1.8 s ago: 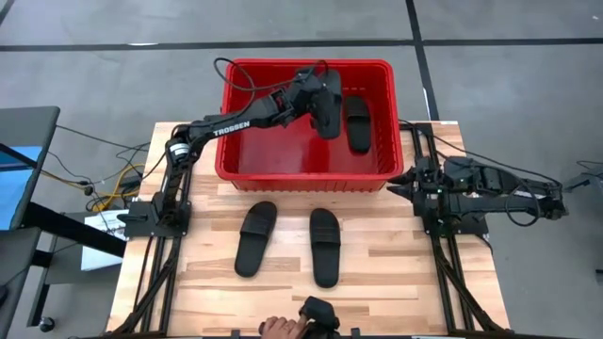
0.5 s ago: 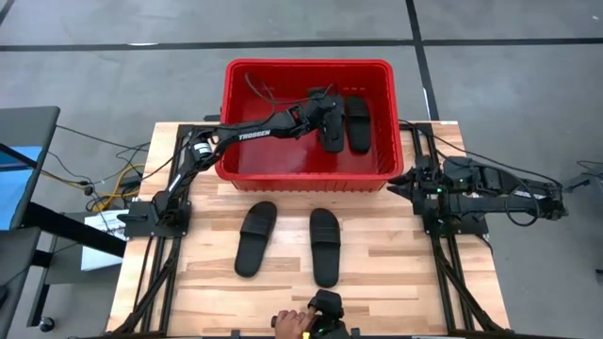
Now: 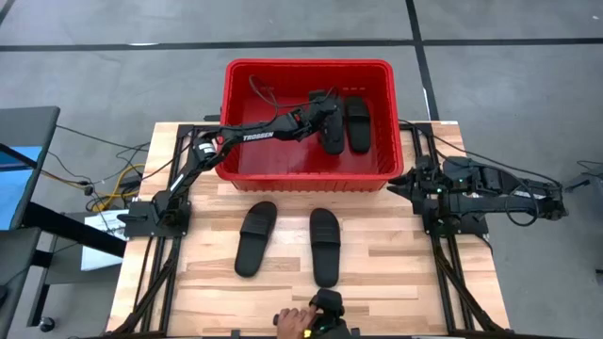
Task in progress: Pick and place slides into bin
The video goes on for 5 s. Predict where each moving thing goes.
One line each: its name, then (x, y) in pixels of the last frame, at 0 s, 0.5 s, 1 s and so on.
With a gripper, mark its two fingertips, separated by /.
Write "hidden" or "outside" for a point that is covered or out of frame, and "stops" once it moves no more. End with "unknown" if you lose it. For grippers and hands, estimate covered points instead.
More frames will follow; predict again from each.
robot's left gripper: (333, 110)/(333, 110) (334, 111)/(334, 112) (334, 111)/(334, 113) (334, 108)/(335, 114) (335, 108)/(336, 115) (327, 99)/(327, 105) (310, 85)/(314, 92) (294, 134)/(297, 141) (285, 157)/(290, 165) (267, 176)/(270, 184) (252, 186)/(255, 193)

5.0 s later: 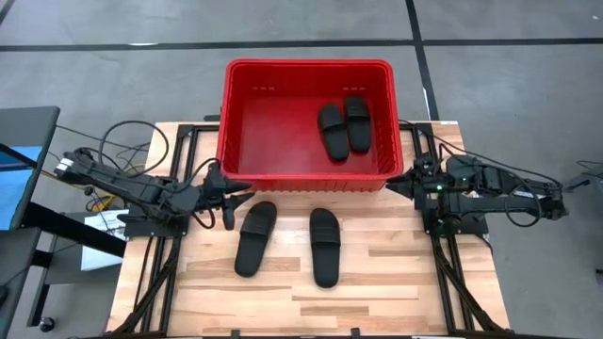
robot's left gripper: (252, 186)/(255, 193) (251, 212)/(252, 218) (244, 227)/(244, 234) (244, 225)/(244, 232) (243, 229)/(244, 236) (238, 227)/(240, 233) (236, 226)/(238, 232) (241, 229)/(243, 236) (243, 227)/(245, 233) (248, 228)/(248, 228) (250, 236)/(250, 236)
robot's right gripper: (385, 186)/(385, 181) (379, 193)/(380, 189) (374, 203)/(375, 198) (375, 207)/(375, 202) stops

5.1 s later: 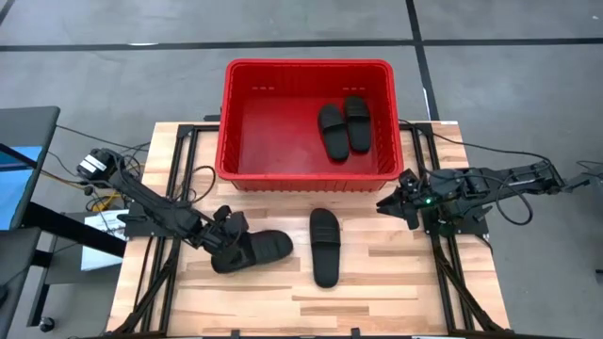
black slide sandal: (253, 250) (258, 240) (267, 214) (275, 189) (278, 162) (272, 130) (269, 112) (272, 106) (273, 103) (269, 115) (264, 121)
robot's left gripper: (251, 235)/(251, 235) (252, 223)/(252, 223) (257, 196)/(257, 196) (264, 173)/(264, 173) (267, 149)/(267, 149) (261, 117)/(261, 117) (246, 99)/(246, 99) (255, 87)/(255, 87) (258, 92)/(258, 92) (254, 101)/(254, 101) (250, 111)/(250, 111)

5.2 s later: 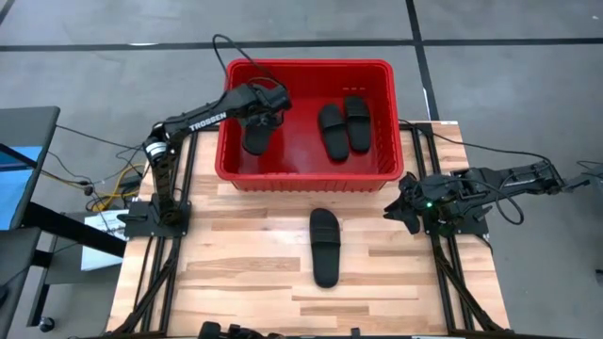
black slide sandal: (263, 121) (260, 122) (259, 123) (258, 126) (259, 138) (259, 140) (259, 140) (258, 141) stops
robot's left gripper: (249, 111)/(249, 111) (249, 114)/(249, 114) (250, 115)/(250, 115) (250, 113)/(253, 115) (250, 111)/(254, 113) (255, 77)/(260, 79) (247, 68)/(252, 70) (255, 88)/(260, 93) (254, 130)/(257, 134) (257, 167)/(258, 172) (259, 199)/(259, 204)
robot's right gripper: (383, 217)/(384, 211) (383, 217)/(384, 212) (383, 217)/(384, 212) (383, 217)/(384, 212) (383, 217)/(384, 212) (383, 216)/(384, 211) (380, 213)/(381, 208) (375, 206)/(376, 201) (367, 207)/(368, 202) (362, 208)/(363, 203) (364, 216)/(365, 211)

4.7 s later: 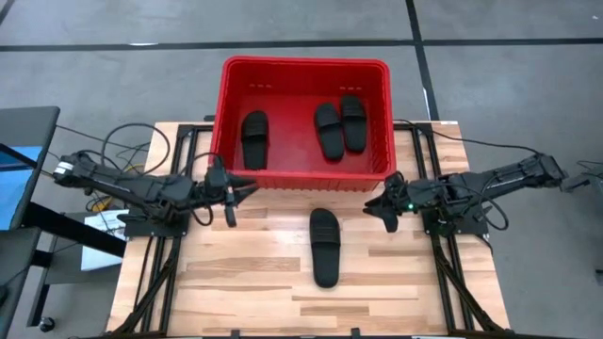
black slide sandal: (325, 247) (325, 247) (325, 247) (325, 247) (324, 246) (323, 246) (321, 244) (321, 243) (319, 243) (317, 241) (316, 239)
robot's left gripper: (258, 180)/(260, 185) (257, 210)/(257, 215) (250, 225)/(250, 230) (250, 228)/(249, 233) (248, 236)/(247, 242) (246, 235)/(245, 240) (245, 237)/(244, 242) stops
robot's right gripper: (362, 211)/(364, 206) (366, 223)/(366, 218) (371, 237)/(372, 232) (358, 246)/(361, 241) (337, 253)/(341, 247) (333, 250)/(338, 244) (331, 243)/(336, 237) (330, 242)/(335, 236) (327, 241)/(332, 234) (320, 233)/(324, 227) (322, 233)/(322, 233)

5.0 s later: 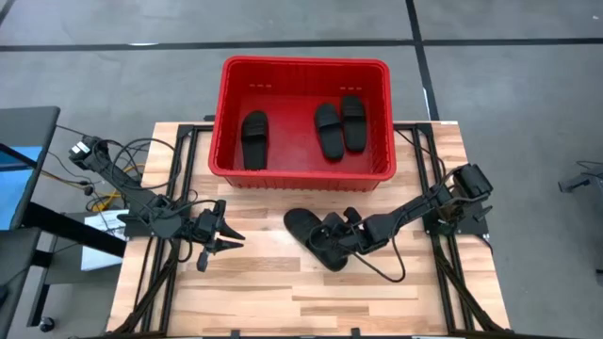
black slide sandal: (316, 239) (316, 239) (316, 239) (316, 239) (315, 238) (313, 239) (308, 229) (303, 190) (296, 149) (288, 132) (285, 153)
robot's left gripper: (245, 240)/(243, 245) (244, 242)/(243, 247) (244, 242)/(243, 248) (244, 242)/(243, 248) (244, 242)/(243, 248) (244, 242)/(243, 247) (246, 236)/(244, 241) (242, 191)/(244, 195) (247, 179)/(251, 184) (258, 177)/(263, 182) (253, 172)/(257, 176)
robot's right gripper: (322, 233)/(322, 233) (324, 250)/(324, 250) (319, 244)/(322, 236) (320, 236)/(322, 226) (321, 234)/(322, 225) (315, 220)/(316, 219) (314, 225)/(314, 225) (311, 190)/(311, 190) (311, 131)/(311, 131) (303, 112)/(303, 112) (300, 137)/(300, 137)

